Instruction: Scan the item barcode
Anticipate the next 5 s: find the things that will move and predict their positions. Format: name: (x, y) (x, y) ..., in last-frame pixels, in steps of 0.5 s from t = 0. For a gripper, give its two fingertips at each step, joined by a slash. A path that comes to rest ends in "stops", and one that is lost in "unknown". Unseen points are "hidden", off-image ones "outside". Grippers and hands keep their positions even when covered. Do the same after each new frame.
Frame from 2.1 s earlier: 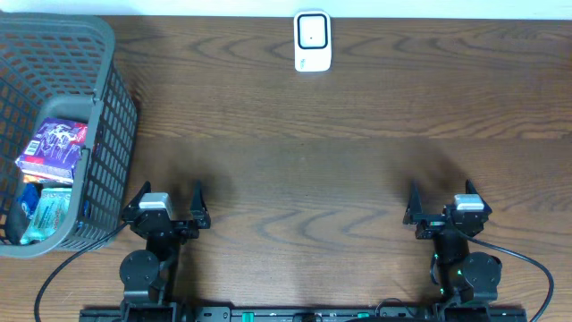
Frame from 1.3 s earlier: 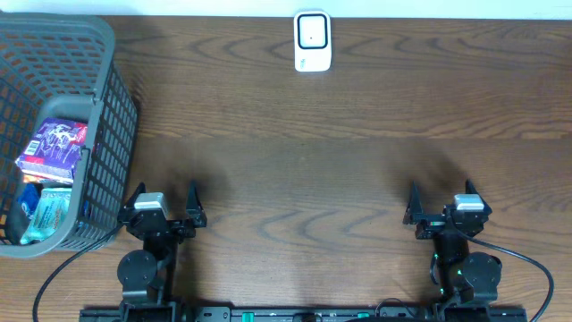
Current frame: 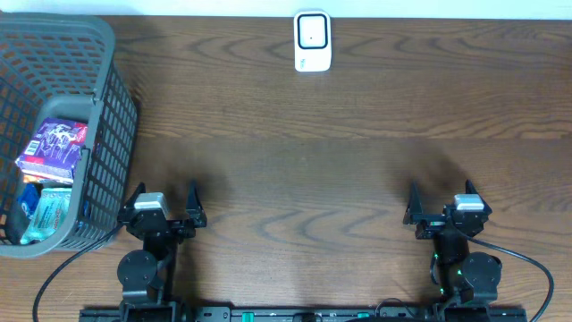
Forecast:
purple packet: (52, 149) (52, 149) (52, 149) (52, 149) (52, 149) (52, 149) (52, 149) (53, 150) (56, 150) (63, 148) (72, 144)
robot's left gripper: (146, 183)/(193, 182) (145, 183)/(193, 182) (176, 179)/(218, 189) (163, 166)/(211, 193) (61, 64)/(132, 62) outside/(12, 26) outside/(7, 111) (20, 176)/(53, 140) (46, 169)/(61, 150) (70, 149)/(71, 147) outside

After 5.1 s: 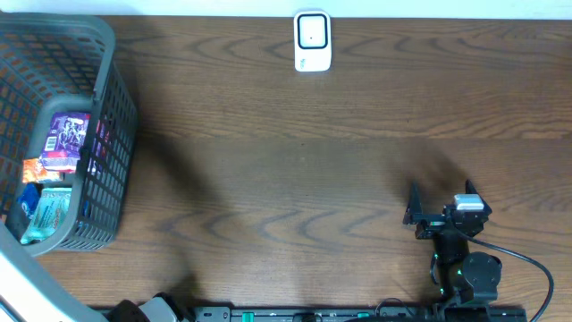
purple packet: (73, 143) (74, 143) (74, 143) (78, 142) (140, 100) (202, 57) (281, 59) (345, 111) (347, 127) stops
robot's left gripper: outside (16, 157)/(41, 115) (57, 169)/(82, 133) (75, 151)/(77, 149) (18, 104)/(20, 101) (70, 15)/(72, 12) (300, 64)/(303, 63) (321, 120)/(351, 118) (272, 82)/(300, 76) (150, 40)/(175, 26) outside

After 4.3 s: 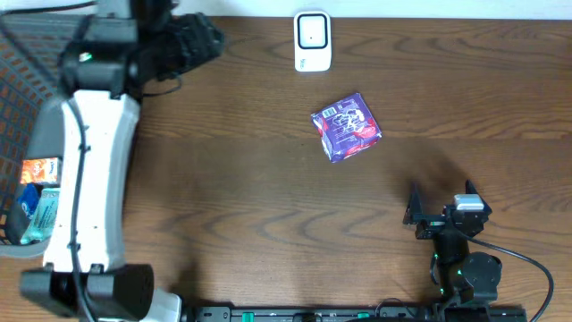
purple packet: (347, 127) (347, 127) (347, 127) (347, 127) (347, 127) (347, 127) (347, 127) (347, 127) (347, 127) (355, 126) (365, 125)
teal wipes pack: (48, 215) (48, 215) (48, 215) (48, 215) (48, 215) (48, 199) (6, 111) (199, 48) (274, 112) (292, 131) (303, 132)
robot's left gripper: (198, 47)/(222, 36) (19, 72)/(45, 43) (5, 171)/(24, 141) (46, 209)/(67, 183) (54, 212)/(67, 197) (74, 177)/(75, 176) outside (216, 30)/(218, 30) (288, 109)/(289, 110) (313, 145)/(314, 145) (346, 133)/(348, 134)

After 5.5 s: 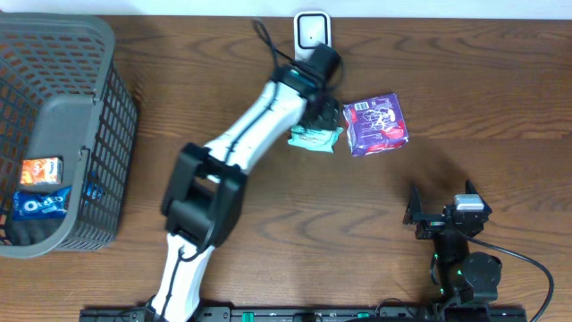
blue Oreo pack: (54, 200) (54, 200) (54, 200) (54, 200) (55, 200) (57, 187) (63, 156) (117, 86) (277, 107) (285, 140) (281, 139)
small orange pack: (41, 171) hidden (41, 171) hidden hidden hidden hidden hidden (49, 151) stops
robot's left gripper: (300, 116)/(331, 119) (158, 33)/(205, 21) (7, 148)/(39, 114) (57, 188)/(82, 161) (73, 202)/(99, 172) (85, 189)/(87, 187) (85, 132)/(88, 128) (141, 75)/(146, 72) (291, 114)/(296, 117) (277, 124)/(308, 152) (176, 65)/(226, 72)

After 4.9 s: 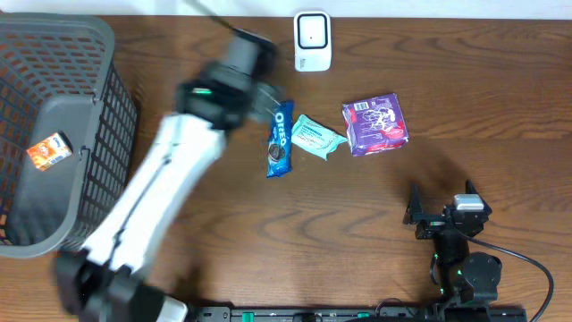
small orange pack: (49, 151) hidden (49, 151) (49, 151) (52, 150) (52, 150) hidden hidden (266, 112) (253, 134) (250, 140)
robot's left gripper: (225, 77)/(268, 98) (15, 113)/(58, 76) (8, 166)/(41, 130) (30, 163)/(61, 133) (49, 152)/(76, 130) (57, 149)/(67, 143) (52, 143)/(53, 142) (36, 42)/(38, 41) (252, 79)/(253, 80) (254, 118)/(258, 120) (231, 118)/(269, 135)

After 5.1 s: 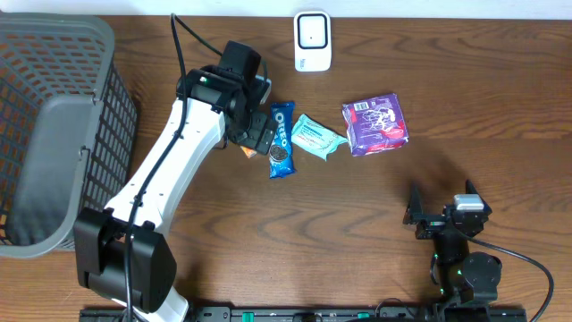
robot's left gripper: (228, 124)/(267, 142) (196, 130)/(239, 133) (180, 135)/(223, 129) (188, 142)/(231, 134) (196, 144)/(237, 133) (196, 146)/(238, 134) stops
robot's right gripper: (413, 182)/(464, 180) (413, 182)/(464, 180) (413, 182)/(464, 180) (413, 182)/(464, 180) (413, 182)/(464, 180) (413, 182)/(464, 180) (413, 182)/(464, 180) (413, 182)/(464, 180) (413, 182)/(464, 180) (407, 182)/(455, 178) (397, 192)/(439, 168)

